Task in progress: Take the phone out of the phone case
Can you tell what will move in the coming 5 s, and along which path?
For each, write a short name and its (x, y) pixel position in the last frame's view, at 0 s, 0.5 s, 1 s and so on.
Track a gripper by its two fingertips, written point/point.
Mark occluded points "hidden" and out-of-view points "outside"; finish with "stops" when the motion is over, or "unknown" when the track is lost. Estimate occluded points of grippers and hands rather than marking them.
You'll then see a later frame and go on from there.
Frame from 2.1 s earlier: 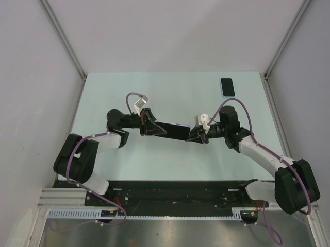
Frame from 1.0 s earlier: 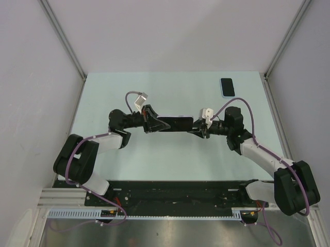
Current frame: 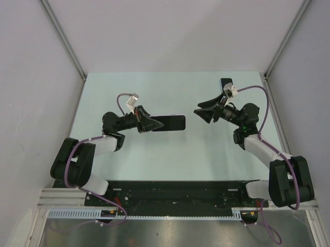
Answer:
robot's right gripper: (194, 110)/(198, 104) (185, 112)/(187, 105) (184, 113)/(186, 106) (183, 114)/(185, 107) (183, 114)/(184, 110) (184, 113)/(184, 112) (185, 113)/(185, 112) (186, 112)/(186, 112) stops

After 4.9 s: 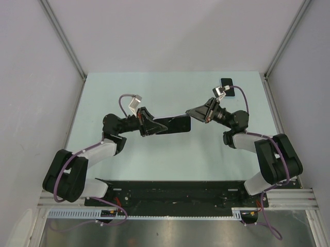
black phone in lilac case: (173, 125) (175, 140) (172, 132) (169, 122) (168, 121) (169, 122) (169, 121) (168, 121) (169, 122) (170, 124) (171, 127)
robot's left gripper: (168, 127)/(168, 128) (170, 139)/(169, 140) (167, 131)/(167, 132) (164, 122)/(164, 123) (163, 121)/(163, 122) (165, 122)/(165, 123) (165, 122)/(165, 123) (165, 121)/(165, 122) (165, 120)/(165, 122) (166, 123)/(166, 124) (168, 125)/(168, 127)
robot's right gripper: (187, 110)/(187, 111) (188, 107)/(188, 107) (193, 105)/(194, 104) (192, 118)/(193, 112) (188, 122)/(189, 116) (188, 120)/(189, 114) (187, 120)/(189, 114) (186, 118)/(188, 112) (186, 116)/(188, 111) (185, 120)/(187, 114) (183, 128)/(184, 122)

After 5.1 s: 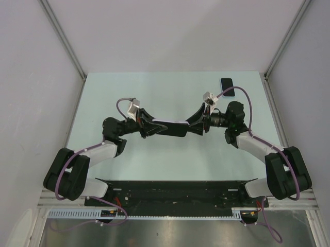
black phone in lilac case: (171, 128) (171, 125) (167, 123) (165, 122) (165, 122) (165, 122) (165, 122) (165, 122) (164, 122) stops
robot's left gripper: (168, 125)/(168, 127) (167, 121)/(167, 123) (165, 121)/(165, 122) (162, 118)/(163, 119) (162, 118)/(162, 119) (162, 119)/(163, 120) (162, 119)/(162, 120) stops
robot's right gripper: (183, 128)/(184, 122) (187, 122)/(189, 115) (188, 120)/(190, 113) (183, 125)/(184, 118) (183, 124)/(184, 117) (183, 124)/(184, 117) (183, 123)/(185, 116) (183, 123)/(185, 116) (182, 124)/(184, 117) (182, 124)/(183, 117) (180, 120)/(183, 114)

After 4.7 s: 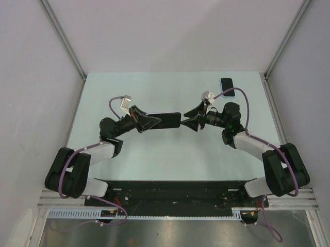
black phone in lilac case: (163, 121) (162, 119) (167, 127) (163, 123) (162, 122) (162, 122) (162, 122) (161, 121) (159, 119) stops
robot's left gripper: (161, 118)/(161, 119) (160, 117)/(161, 117) (165, 124)/(165, 125) (159, 119)/(159, 119) (159, 119)/(159, 119) (159, 119)/(159, 120) (159, 119)/(159, 120) (158, 118)/(159, 119) stops
robot's right gripper: (181, 122)/(183, 115) (179, 119)/(183, 113) (178, 119)/(182, 113) (187, 114)/(190, 108) (180, 123)/(181, 117) (180, 124)/(181, 118) (179, 124)/(181, 118) (178, 122)/(180, 117) (176, 119)/(180, 113) stops

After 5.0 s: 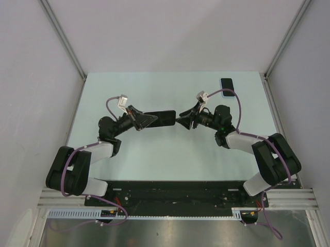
robot's right gripper: (175, 120)/(178, 115) (176, 119)/(180, 115) (176, 123)/(179, 119) (177, 123)/(178, 120) (177, 125)/(178, 122) (177, 125)/(178, 122) (176, 123)/(178, 122) (174, 121)/(176, 120) (175, 121)/(176, 121) (174, 122)/(174, 121) (166, 125)/(167, 124)

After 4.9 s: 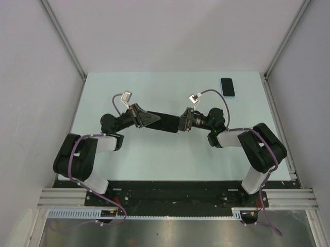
black phone in lilac case: (163, 122) (162, 121) (160, 121) (160, 120) (159, 119) (158, 120) (161, 121) (167, 127) (170, 130) stops
robot's left gripper: (160, 117)/(160, 117) (159, 117)/(159, 117) (158, 116)/(158, 116) (157, 115)/(158, 115) (155, 113)/(158, 115) (151, 106)/(156, 115) (145, 95)/(154, 108) (158, 107)/(165, 124) (171, 122)/(175, 141) (172, 122)/(176, 140) (174, 123)/(178, 141)
robot's right gripper: (166, 125)/(167, 124) (166, 125)/(167, 125) (165, 124)/(165, 124) (164, 125)/(165, 125) (163, 125)/(163, 125) (163, 125)/(163, 124) (167, 124)/(167, 124) (173, 129)/(174, 128) (177, 133)/(177, 133) stops

